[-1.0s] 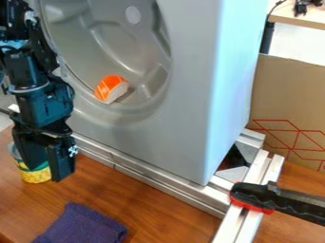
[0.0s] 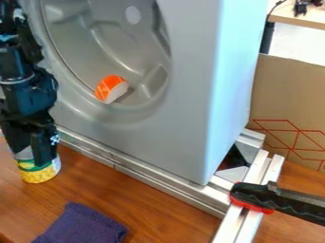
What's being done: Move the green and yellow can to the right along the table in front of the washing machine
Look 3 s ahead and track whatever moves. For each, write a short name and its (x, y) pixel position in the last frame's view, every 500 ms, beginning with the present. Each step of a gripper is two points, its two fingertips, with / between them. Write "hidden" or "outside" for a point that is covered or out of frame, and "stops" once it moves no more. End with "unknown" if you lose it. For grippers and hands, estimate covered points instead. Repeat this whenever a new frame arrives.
green and yellow can: (36, 158) (36, 158) (36, 158) (38, 158) (51, 159) (80, 168) (102, 181)
black gripper: (16, 152)/(42, 165) (15, 138)/(41, 152) (1, 140)/(28, 152) (3, 145)/(30, 158) (17, 149)/(44, 161) (51, 164)/(77, 172) (74, 176)/(100, 184)

